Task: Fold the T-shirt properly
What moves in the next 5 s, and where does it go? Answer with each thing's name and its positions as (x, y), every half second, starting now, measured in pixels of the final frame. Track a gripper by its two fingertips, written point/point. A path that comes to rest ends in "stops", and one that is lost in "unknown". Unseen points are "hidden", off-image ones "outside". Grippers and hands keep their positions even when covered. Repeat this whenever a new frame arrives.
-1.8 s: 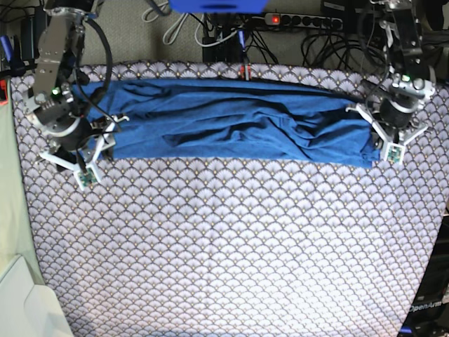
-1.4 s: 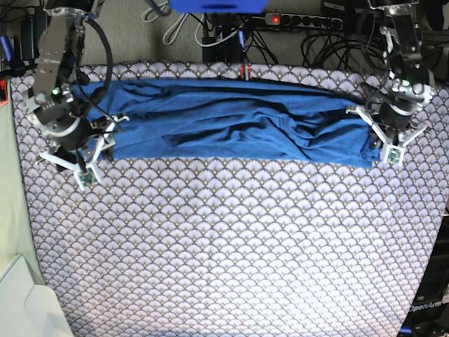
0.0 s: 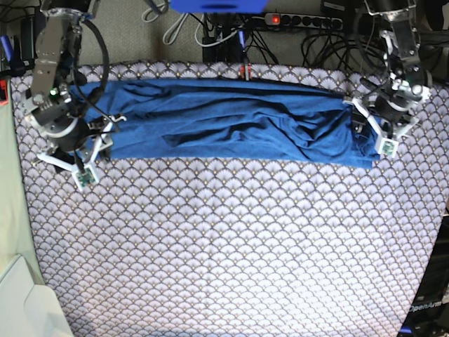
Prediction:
blue T-shirt: (223, 122) (223, 122) (223, 122) (223, 122) (224, 123) (226, 124) (226, 123) (226, 123) (225, 123) (219, 123) (209, 122)
robot's left gripper: (377, 137)/(354, 130) (383, 147)/(353, 141) (383, 142)/(355, 139) (369, 141)/(359, 140) (372, 147)/(367, 146) (376, 154)/(372, 153) (383, 142)/(361, 139) (382, 146)/(353, 144) (373, 145)/(353, 144) (364, 145)/(359, 144) (342, 158)/(337, 157)

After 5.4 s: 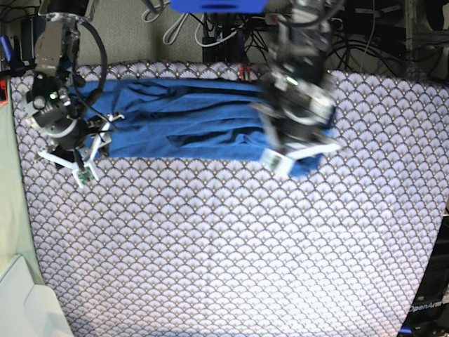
blue T-shirt: (201, 122) (190, 122) (182, 121) stops
robot's left gripper: (290, 153)/(285, 150) (234, 144)/(229, 140) (214, 136)/(209, 132) (211, 136)/(206, 132) (208, 140)/(203, 137) (201, 143)/(184, 133) (228, 164)/(227, 163) (235, 161)/(234, 160) (191, 141)/(169, 126) (228, 169)/(200, 153) (266, 160)/(265, 159)

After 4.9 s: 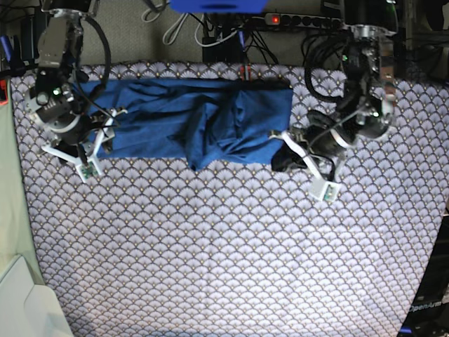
robot's left gripper: (272, 168)/(271, 167) (199, 116)/(199, 116) (247, 166)/(247, 166) (189, 110)/(189, 110) (178, 108)/(178, 107) (322, 156)/(317, 154) (369, 151)/(345, 142) (373, 151)/(350, 142) (374, 151)/(350, 143) (374, 151)/(351, 142) (404, 155)/(381, 150)
robot's right gripper: (110, 149)/(91, 158) (110, 149)/(91, 158) (108, 149)/(90, 158) (109, 150)/(90, 159) (99, 151)/(80, 159) (79, 141)/(61, 145) (73, 128)/(55, 130) (75, 127)/(58, 129) (77, 126)/(61, 127) (80, 127)/(78, 127) (74, 141)/(72, 141)

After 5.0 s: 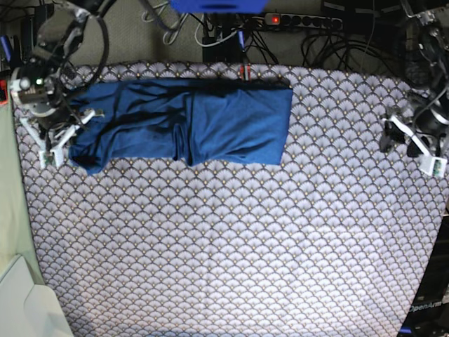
blue T-shirt: (182, 123) (196, 123) (211, 123) (220, 123) (226, 123) (232, 123) (237, 124) (237, 123) (242, 123) stops
robot's left gripper: (404, 155)/(381, 150) (438, 146)/(416, 146) outside/(428, 139) stops
robot's right gripper: (74, 141)/(72, 141) (111, 142)/(109, 143) (185, 141)/(182, 142) (232, 147)/(229, 148) (266, 136)/(264, 137) (283, 137)/(281, 138) (297, 134)/(295, 135) (293, 123)/(291, 124) (320, 119)/(315, 123) (315, 114)/(310, 118) (310, 115)/(305, 119)

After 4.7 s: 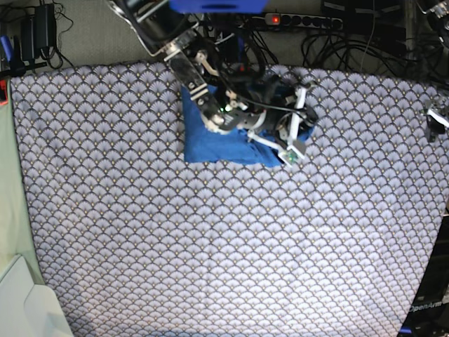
blue T-shirt: (243, 121) (242, 121) (242, 121) (242, 122) (239, 122) (237, 122) (235, 122) (234, 123) stops
robot's left gripper: outside/(428, 140) outside/(428, 140) outside/(428, 139) outside/(428, 135) outside/(432, 138) (447, 134)/(424, 130) (447, 134)/(424, 130) (446, 127)/(424, 123) (446, 130)/(424, 125) (421, 140)/(398, 133) (282, 131)/(260, 117)
robot's right gripper: (315, 116)/(310, 120) (312, 113)/(303, 120) (322, 119)/(304, 137) (254, 157)/(233, 169) (249, 124)/(229, 136) (239, 124)/(220, 135) (251, 149)/(231, 161) (266, 157)/(247, 165) (271, 156)/(252, 166) (260, 157)/(239, 172) (158, 159)/(135, 168)

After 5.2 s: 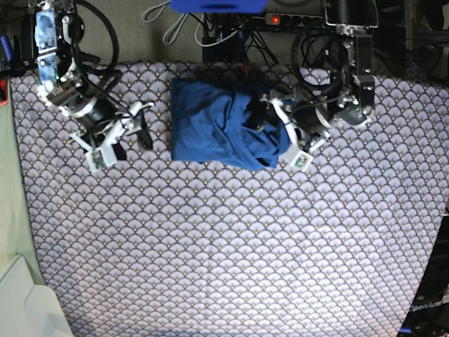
blue T-shirt: (229, 123) (227, 124) (224, 122) (213, 128) (188, 129) (177, 130) (172, 128) (170, 128) (173, 131) (176, 135) (177, 136)
robot's left gripper: (272, 137)/(251, 123) (267, 136)/(246, 125) (258, 125)/(253, 122) (243, 151)/(240, 146) (187, 156)/(185, 151) (166, 154)/(165, 148) (163, 158)/(163, 152) (159, 158)/(159, 152) (173, 188)/(168, 152) (225, 232)/(201, 194) (201, 218)/(177, 180)
robot's right gripper: (150, 148)/(128, 157) (146, 148)/(124, 156) (135, 154)/(112, 161) (93, 166)/(71, 168) (42, 155)/(21, 153) (29, 152)/(8, 149) (29, 153)/(9, 150) (30, 150)/(10, 146) (30, 154)/(10, 150) (43, 156)/(23, 154) (55, 158)/(35, 156)

